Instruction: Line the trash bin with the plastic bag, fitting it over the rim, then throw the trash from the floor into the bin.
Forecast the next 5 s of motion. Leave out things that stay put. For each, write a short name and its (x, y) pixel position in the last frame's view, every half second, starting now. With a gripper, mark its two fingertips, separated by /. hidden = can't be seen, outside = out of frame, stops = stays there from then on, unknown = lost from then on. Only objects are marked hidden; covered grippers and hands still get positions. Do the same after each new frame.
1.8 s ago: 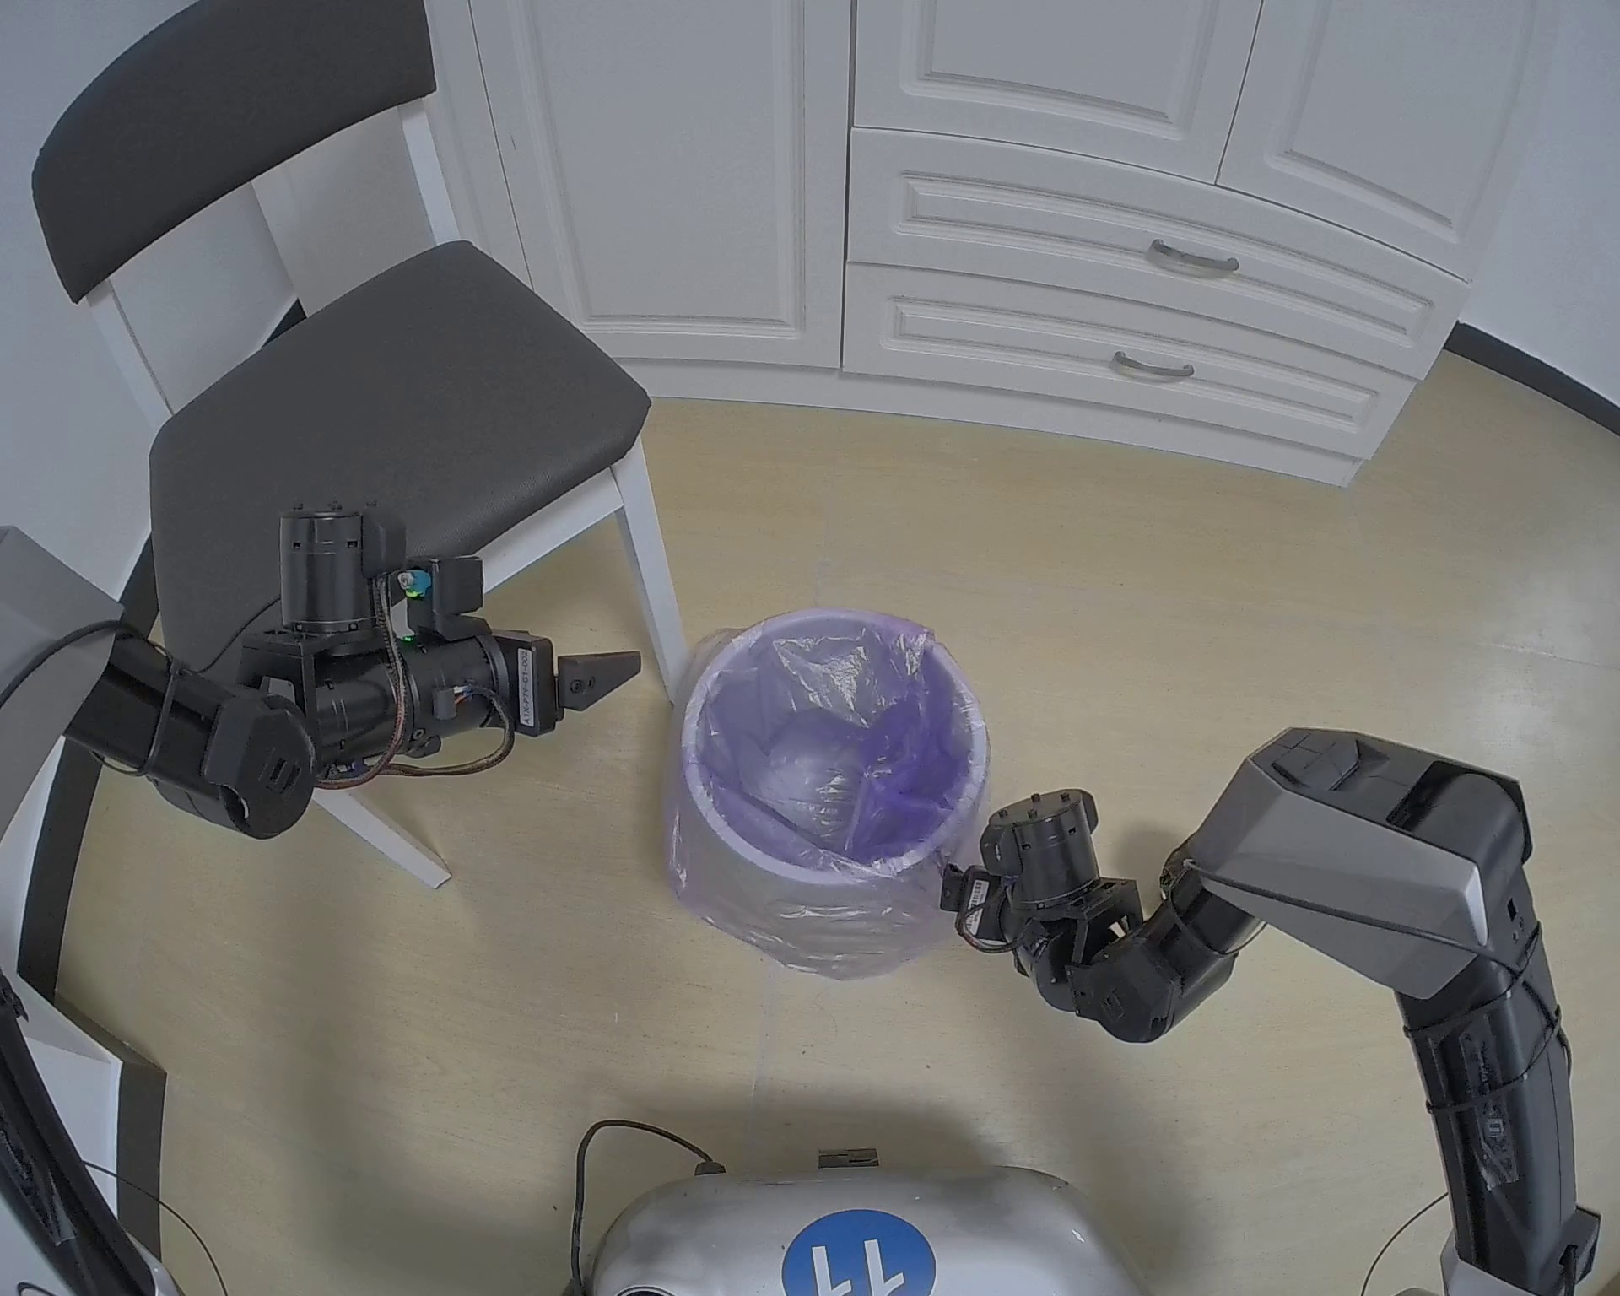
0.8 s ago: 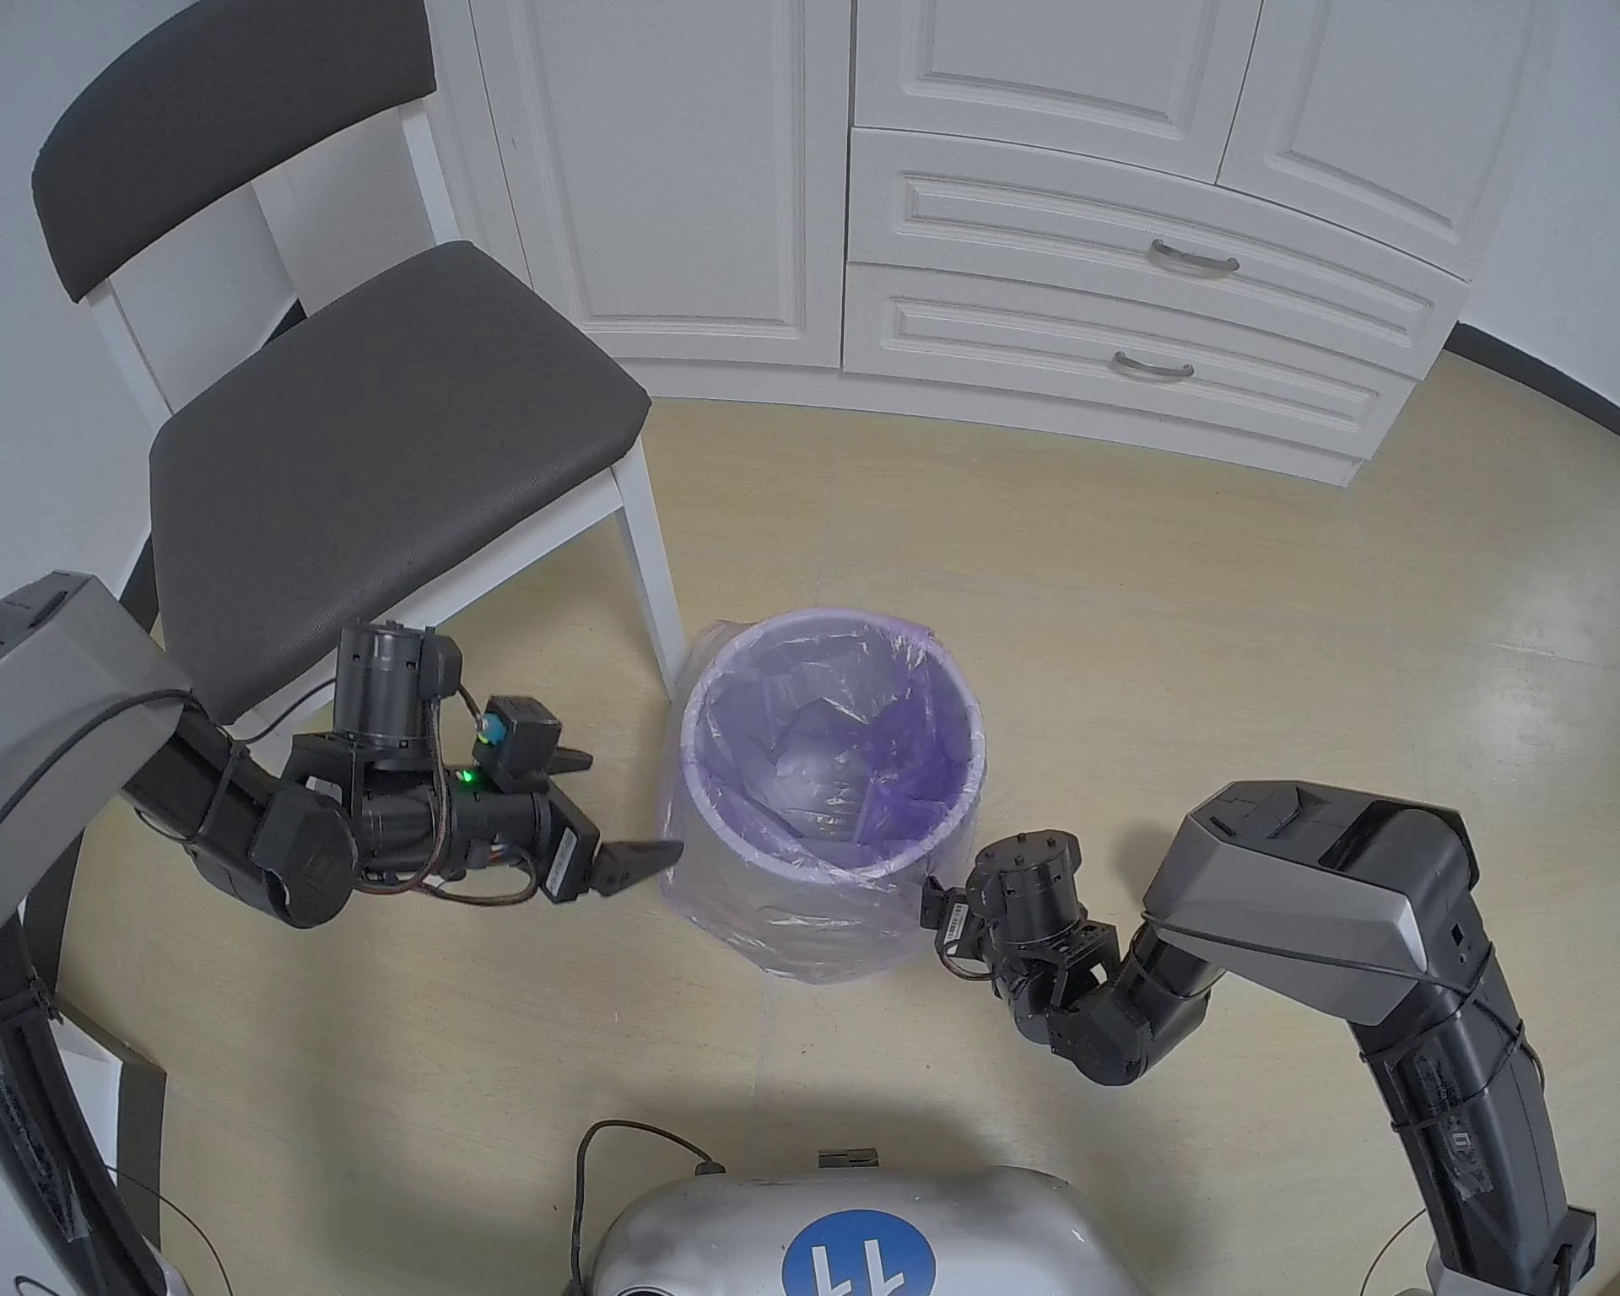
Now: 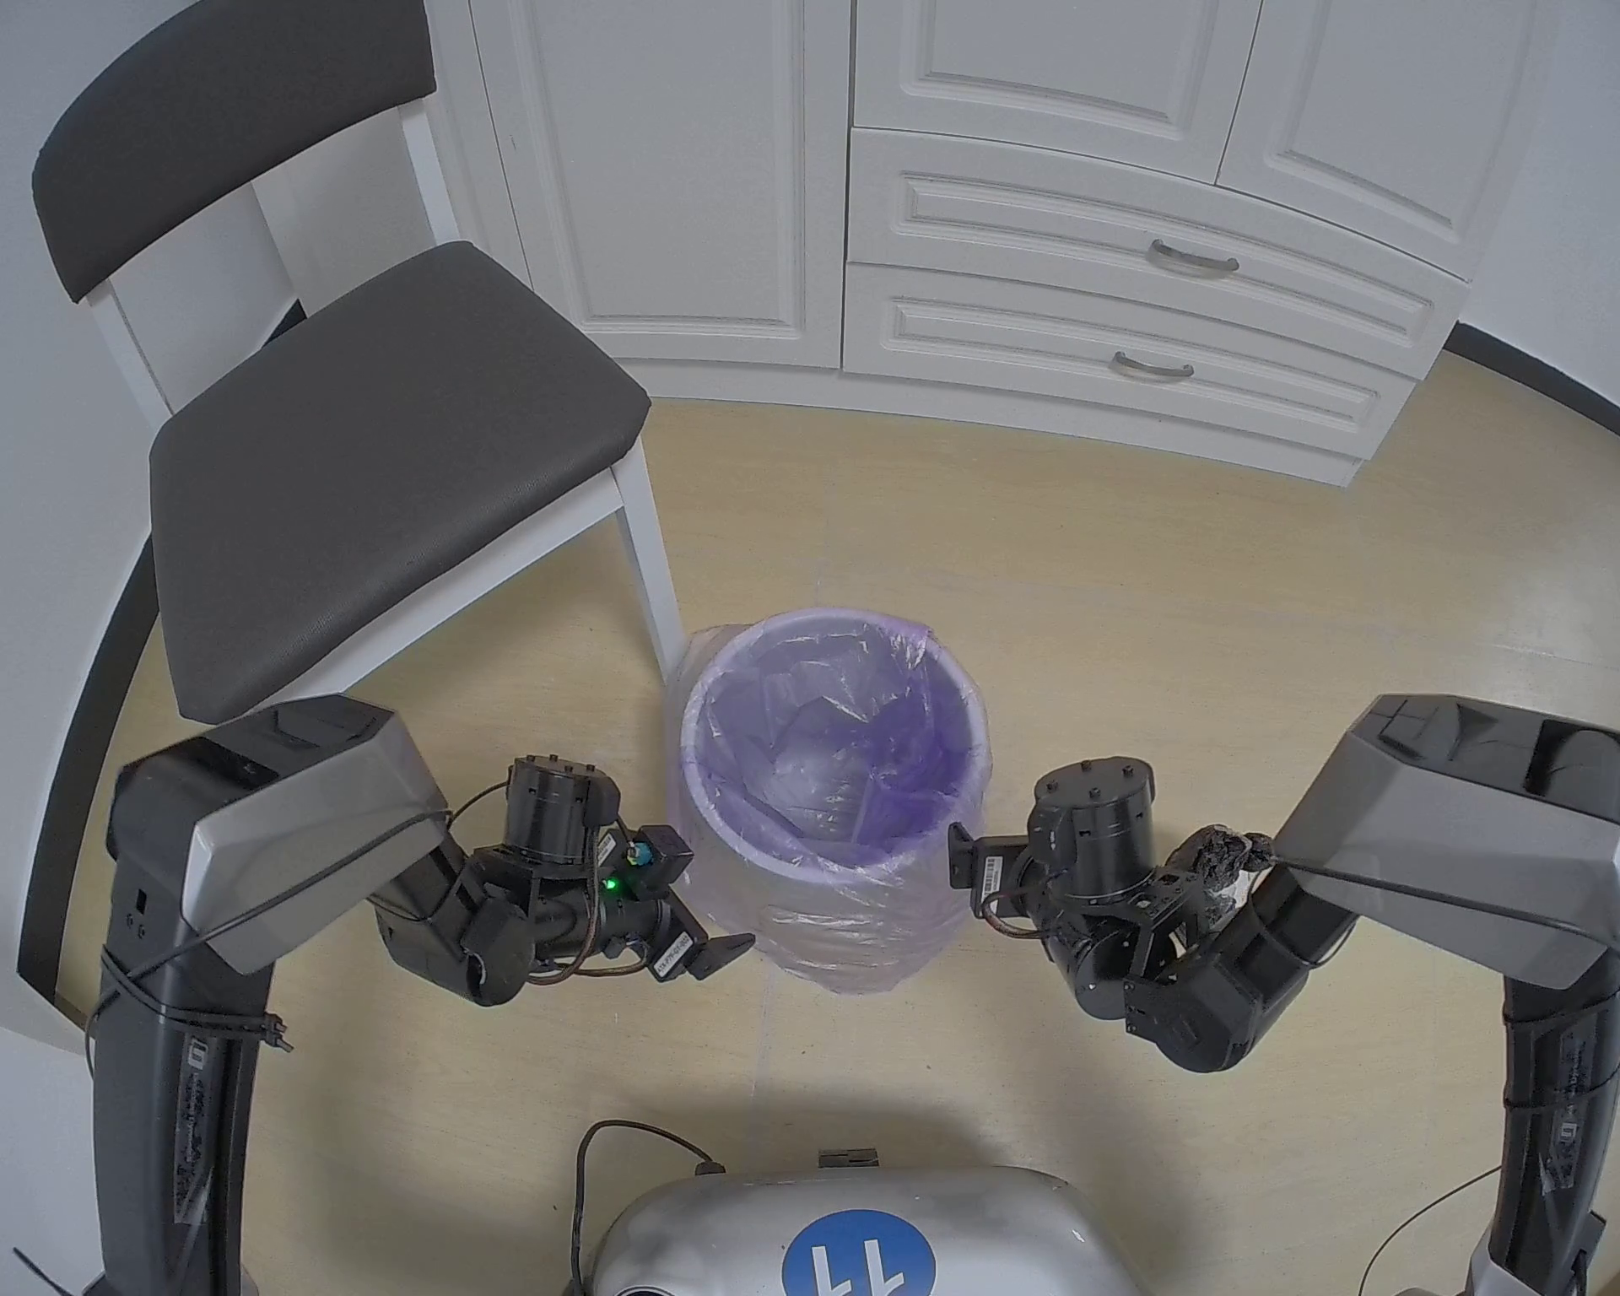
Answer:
robot's left gripper: (676, 849)/(747, 935) (715, 870)/(731, 886) (699, 876)/(703, 880) (699, 837)/(703, 841) (697, 840)/(702, 843) (646, 840)/(721, 898) (574, 822)/(650, 878) (606, 790)/(683, 841) (650, 815)/(727, 862) (640, 829)/(721, 867) (574, 822)/(662, 858)
robot's right gripper: (962, 830)/(1087, 824) (982, 790)/(1111, 788) (991, 786)/(1118, 786) (1006, 794)/(1132, 790) (1012, 801)/(1136, 797) (1015, 802)/(1138, 797) (1017, 808)/(1140, 802) (1016, 824)/(1137, 816) (1023, 825)/(1143, 818) (1021, 823)/(1136, 819) (978, 860)/(1083, 866)

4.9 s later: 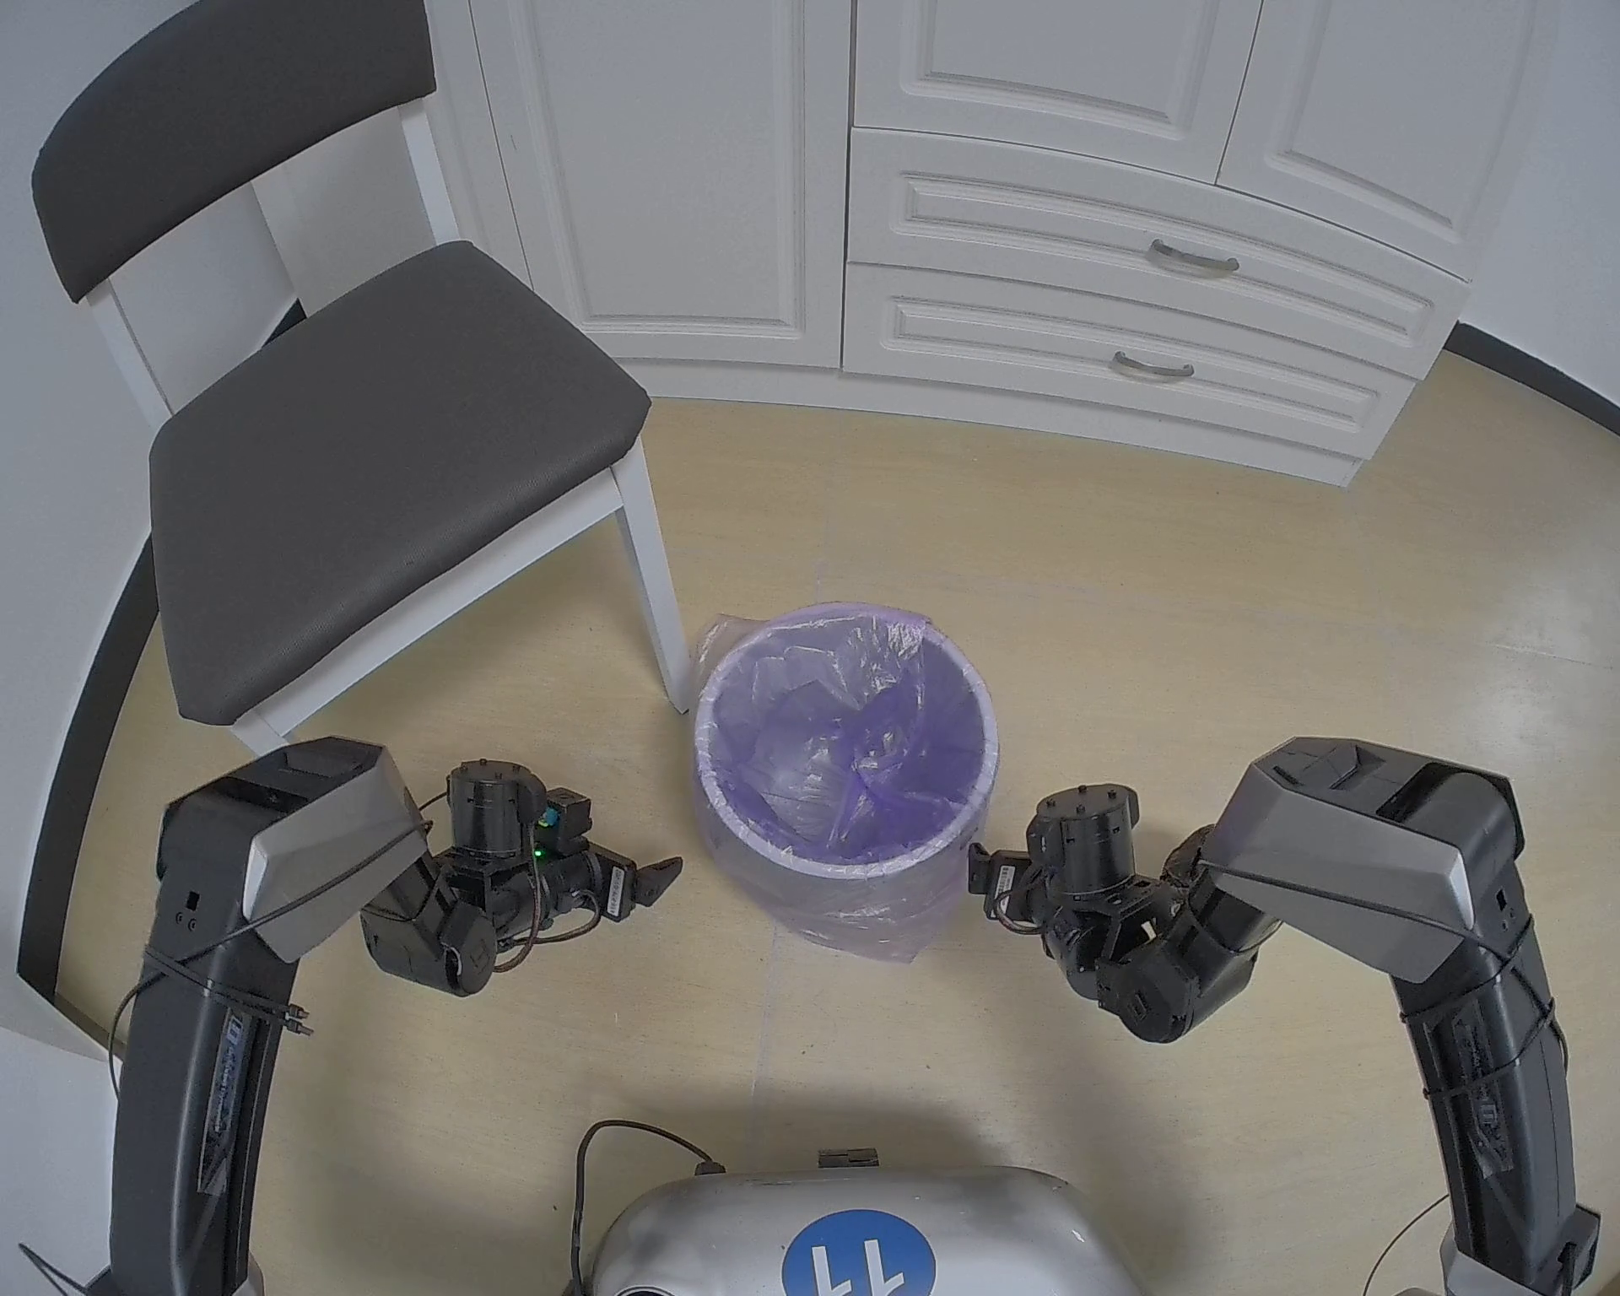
robot's left gripper: (588, 824)/(675, 860) (530, 850)/(623, 889) (471, 885)/(573, 927) (345, 833)/(453, 862) (275, 821)/(388, 837) (269, 803)/(382, 815) (295, 840)/(408, 845) (234, 824)/(345, 837) (244, 821)/(354, 841) (255, 827)/(366, 848) (255, 831)/(366, 855)
robot's right gripper: (982, 849)/(1088, 856) (985, 895)/(1093, 893) (1072, 822)/(1191, 822) (1239, 705)/(1361, 696) (1280, 762)/(1402, 737) (1251, 848)/(1375, 831) (1233, 803)/(1362, 791) (1175, 682)/(1277, 722) (1220, 731)/(1301, 760) (1234, 789)/(1333, 802) (1264, 795)/(1377, 792)

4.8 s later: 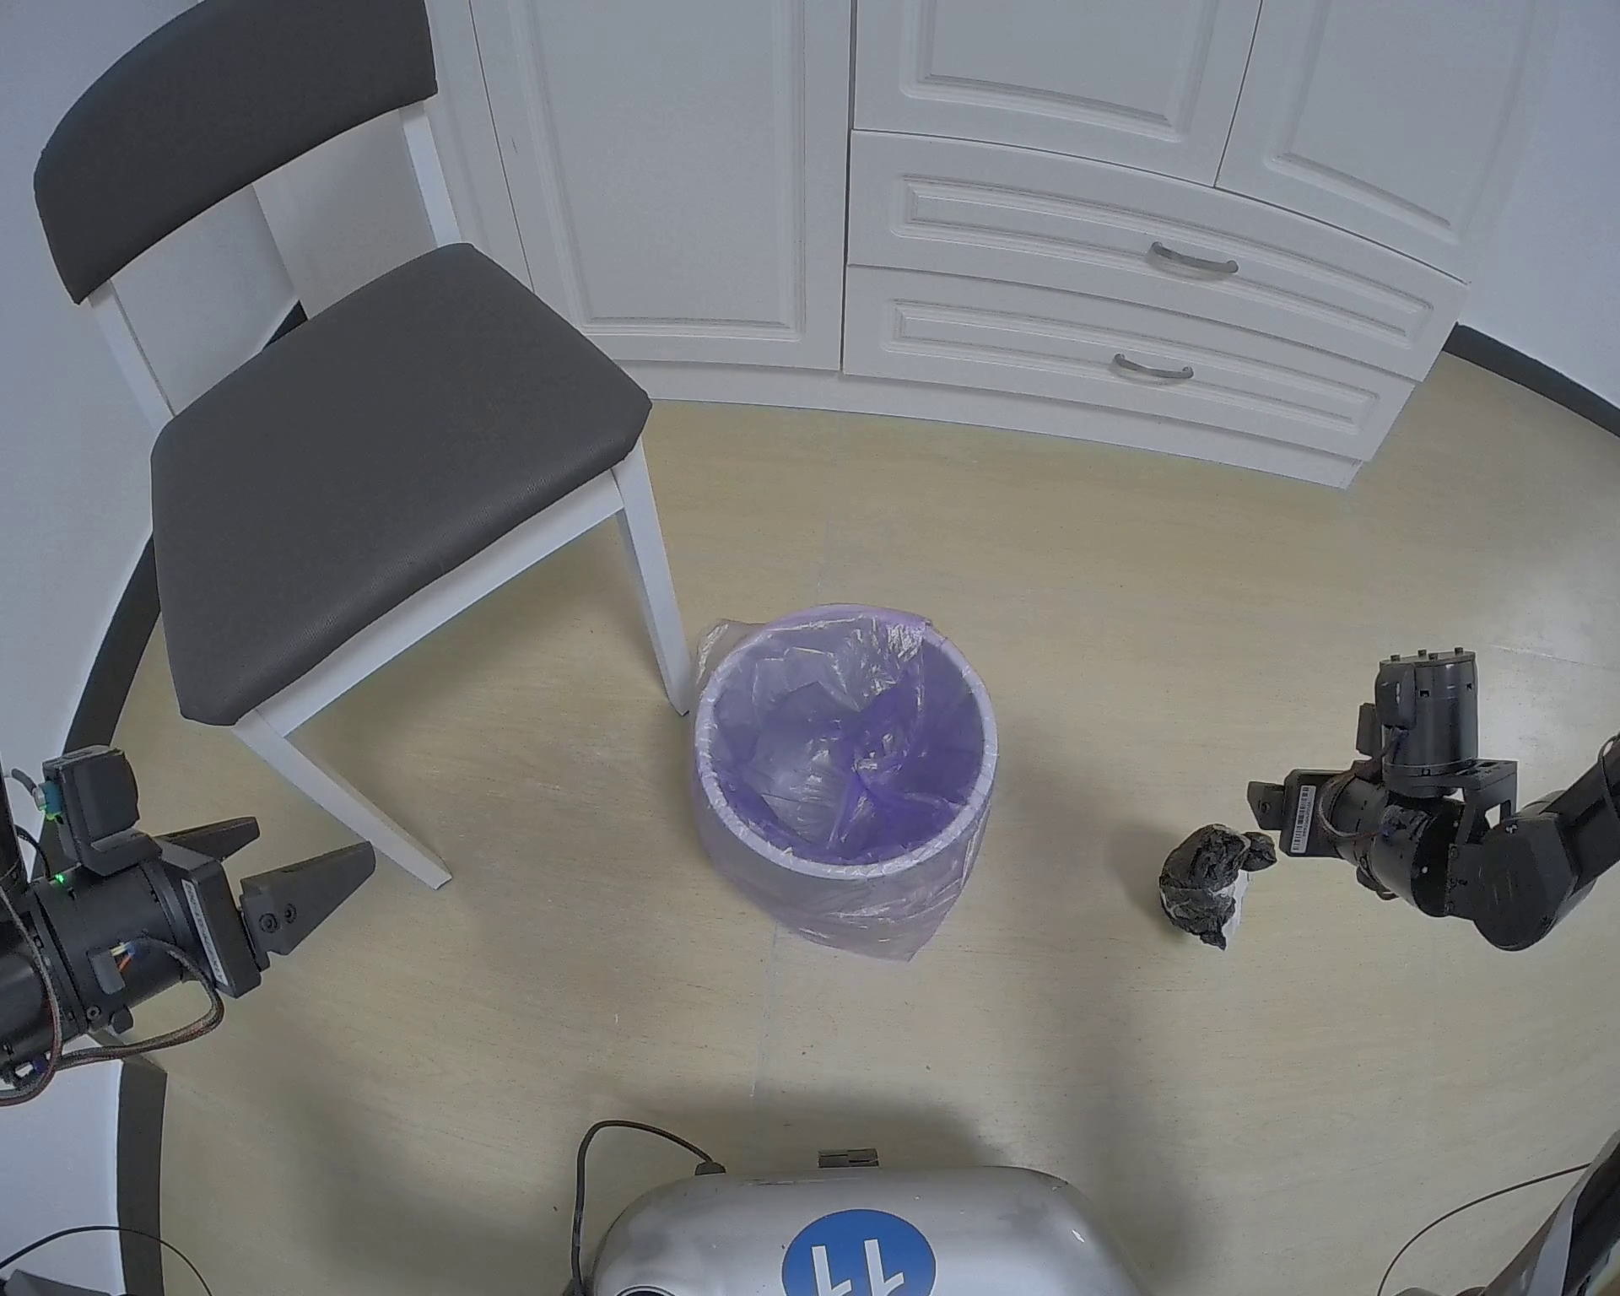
crumpled black and white trash bundle: (1210, 881) (1210, 881) (1210, 881) (1210, 881) (1210, 881) (1210, 881) (1210, 881) (1210, 881) (1207, 894) (1247, 911) (1272, 880)
robot's left gripper: (254, 828)/(365, 850) (255, 837)/(368, 871) (254, 842)/(369, 885) (256, 845)/(371, 887) (258, 848)/(373, 890) (262, 852)/(377, 893) (266, 860)/(382, 902) (266, 859)/(382, 901) (259, 846)/(375, 889) (227, 812)/(341, 857) (224, 812)/(338, 857)
robot's right gripper: (1259, 791)/(1370, 793) (1222, 791)/(1327, 795) (1218, 831)/(1313, 840) (1211, 821)/(1295, 852) (1216, 814)/(1292, 852) (1201, 813)/(1271, 859) (1190, 824)/(1259, 868) (1199, 840)/(1245, 869) (1217, 871)/(1222, 873) (1244, 905)/(1249, 906) (1288, 849)/(1293, 849)

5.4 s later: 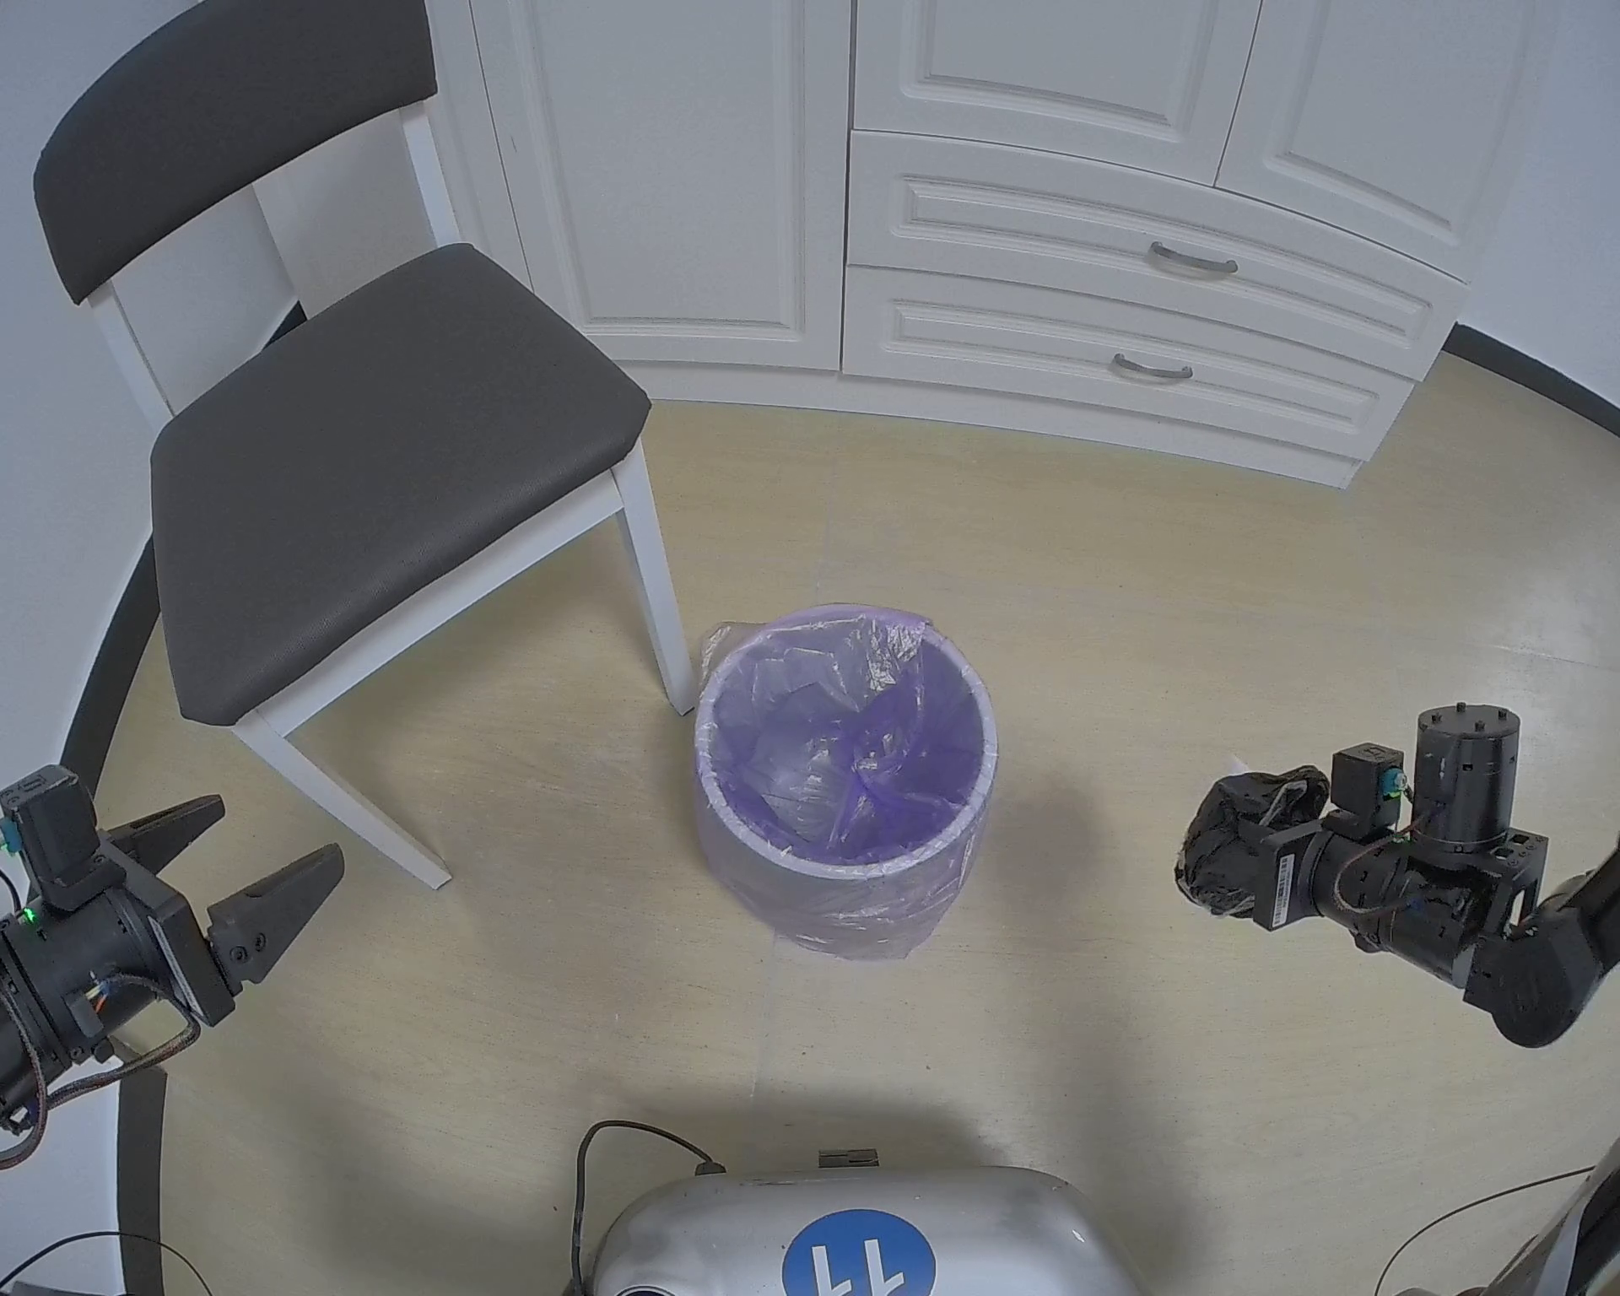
purple trash bin: (843, 762) (843, 762) (843, 762) (843, 762) (843, 762) (844, 764) (854, 783) (864, 801) (892, 825) (926, 851) (925, 857)
translucent purple plastic bag: (843, 777) (843, 777) (843, 777) (843, 777) (843, 777) (844, 779) (851, 794) (859, 810) (888, 832) (923, 856) (922, 864)
crumpled black and white trash bundle: (1238, 845) (1090, 778) (942, 710) (858, 705) (840, 742) (865, 787) (900, 806) (935, 824) (934, 865) (925, 911) (910, 917)
robot's left gripper: (219, 806)/(332, 852) (207, 794)/(319, 840) (194, 775)/(304, 822) (206, 753)/(318, 811) (209, 758)/(321, 816) (208, 762)/(321, 823) stops
robot's right gripper: (1248, 826)/(1254, 824) (1139, 779)/(1146, 779) (977, 594)/(985, 599) (873, 643)/(882, 648) (866, 669)/(872, 674) (883, 756)/(889, 760) (955, 802)/(962, 804) (1010, 801)/(1017, 802) (933, 903)/(940, 903) (926, 912)/(933, 912) (999, 949)/(1006, 947)

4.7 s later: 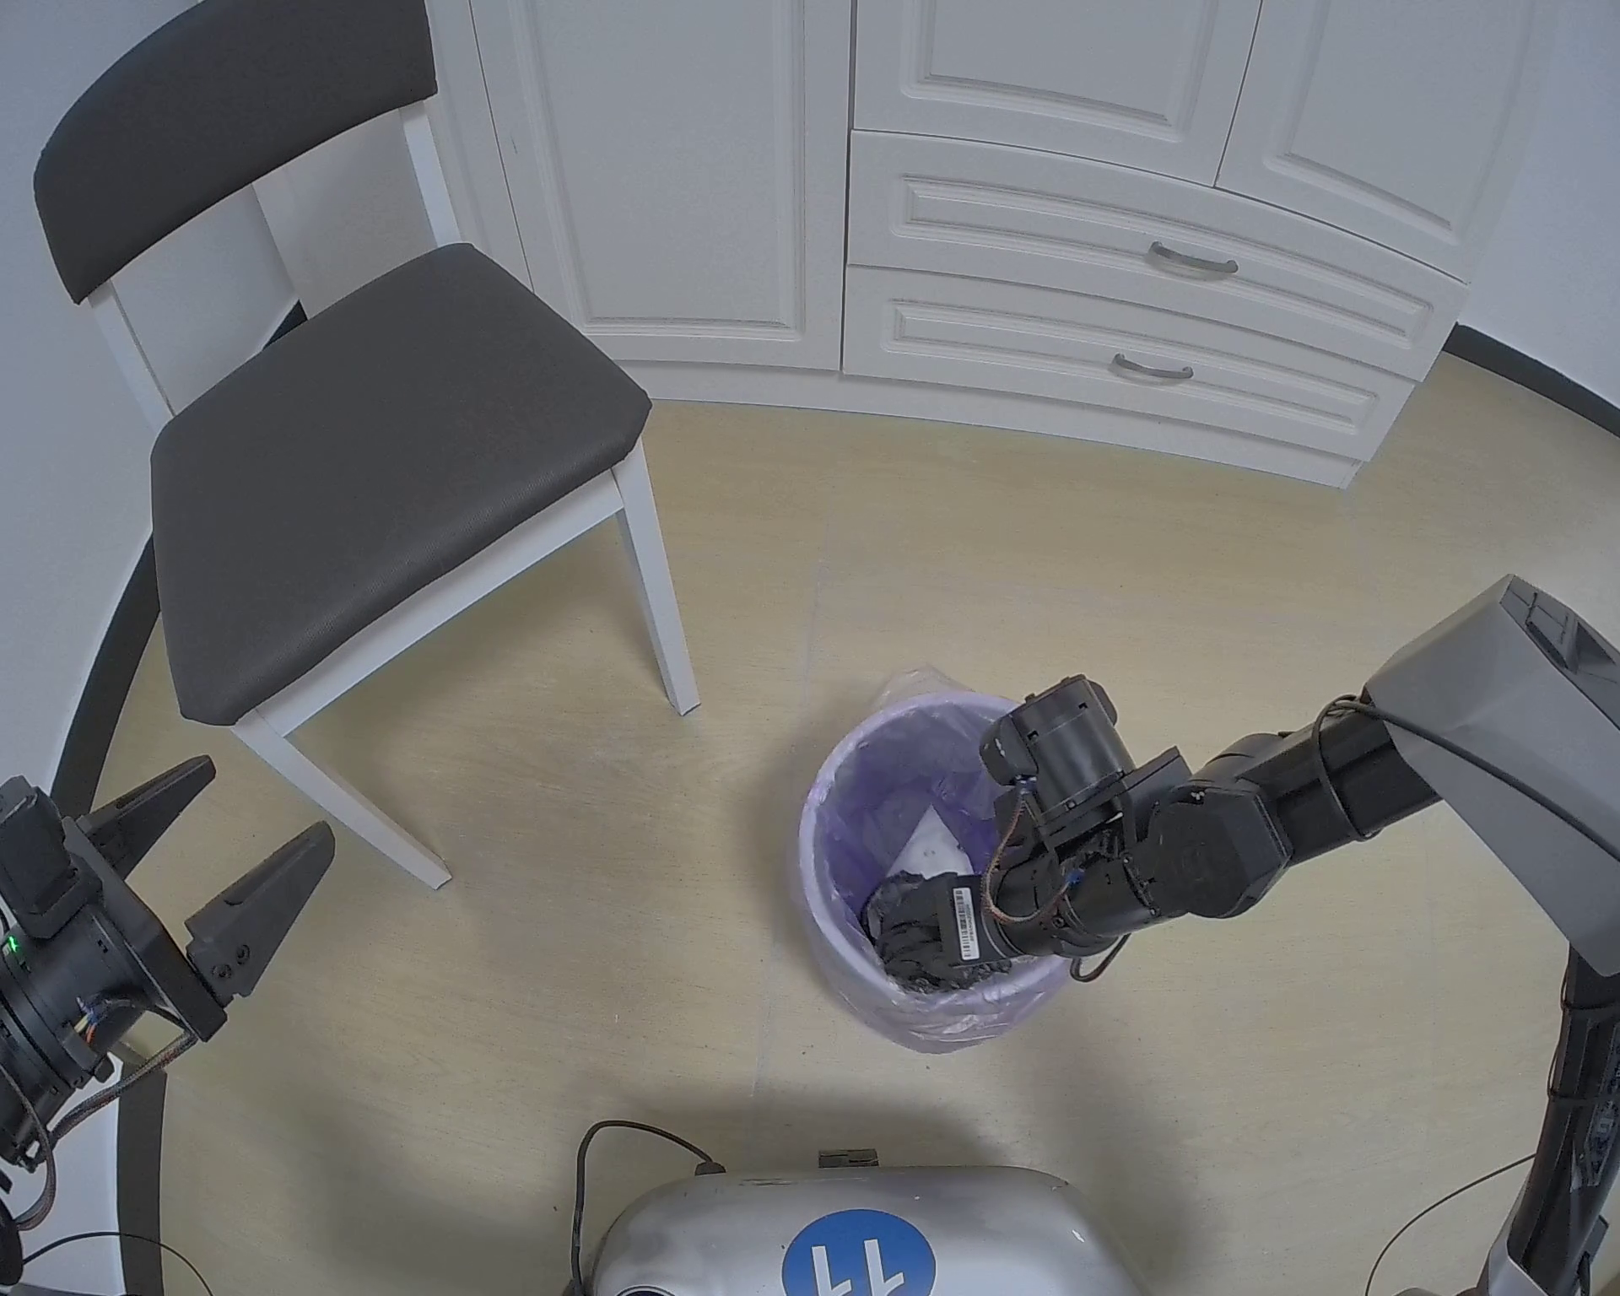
purple trash bin: (939, 861) (916, 854) (894, 847) (871, 840) stops
translucent purple plastic bag: (937, 866) (913, 862) (889, 859) (866, 856) stops
crumpled black and white trash bundle: (921, 929) (902, 910) (883, 890) (863, 871) (827, 804) (834, 815) (877, 857) (899, 837) (906, 853) (883, 850) (868, 802)
robot's right gripper: (959, 937)/(966, 936) (993, 927)/(1000, 925) (932, 889)/(940, 889) (873, 838)/(880, 841) (846, 746)/(851, 751) (855, 802)/(861, 804) (888, 828)/(894, 830) (934, 799)/(941, 801) (917, 808)/(924, 811) (888, 814)/(894, 818) (893, 736)/(899, 740)

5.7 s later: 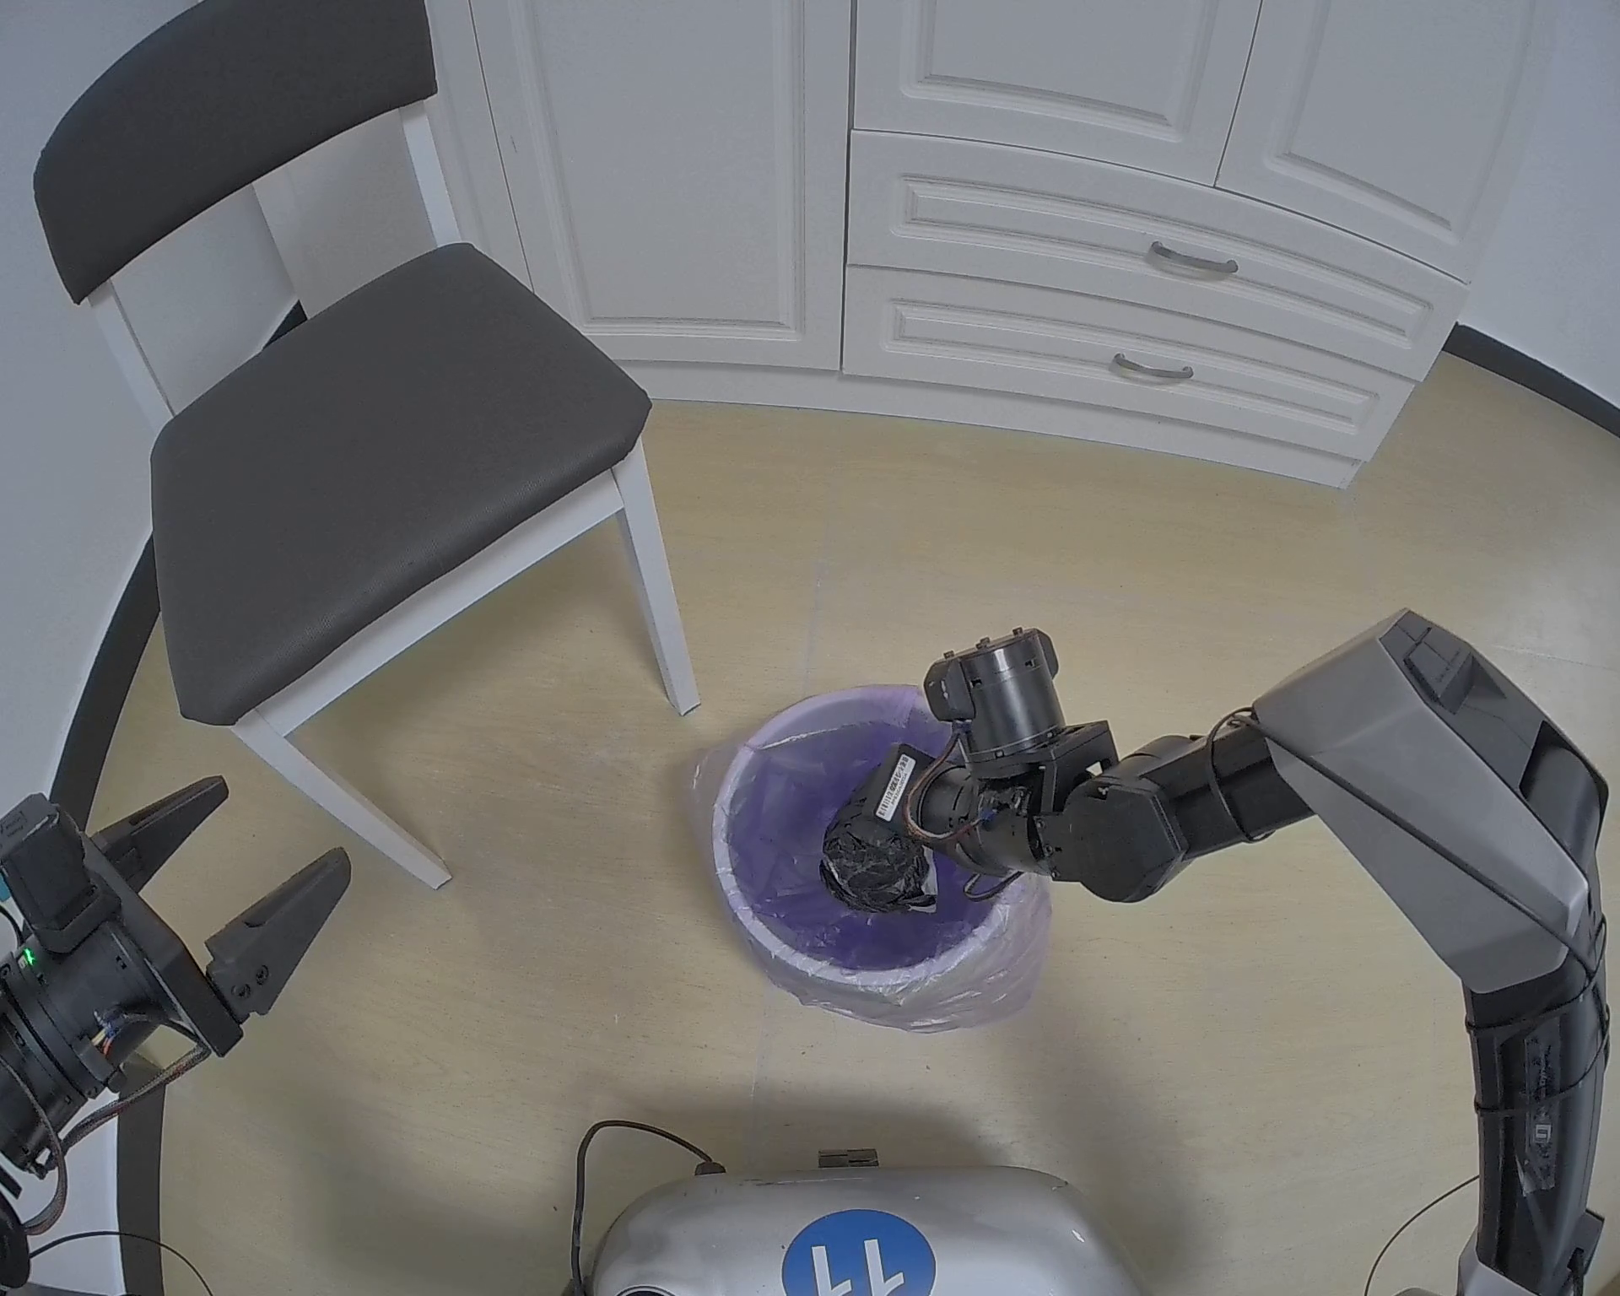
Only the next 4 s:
crumpled black and white trash bundle: (878, 856) (883, 861) (872, 872) (864, 879) stops
robot's left gripper: (221, 787)/(337, 855) (222, 789)/(338, 858) (223, 792)/(339, 861) (223, 792)/(339, 862) (284, 855)/(409, 945) (352, 927)/(474, 1015) (357, 927)/(479, 1011) (338, 898)/(461, 982) (343, 926)/(461, 986)
robot's right gripper: (891, 807)/(897, 810) (891, 822)/(897, 825) (878, 819)/(918, 838) (858, 758)/(961, 810) (891, 748)/(1012, 774) (1006, 757)/(1134, 727) (1066, 800)/(1180, 754) (1035, 834)/(1136, 799) (1024, 848)/(1117, 828)

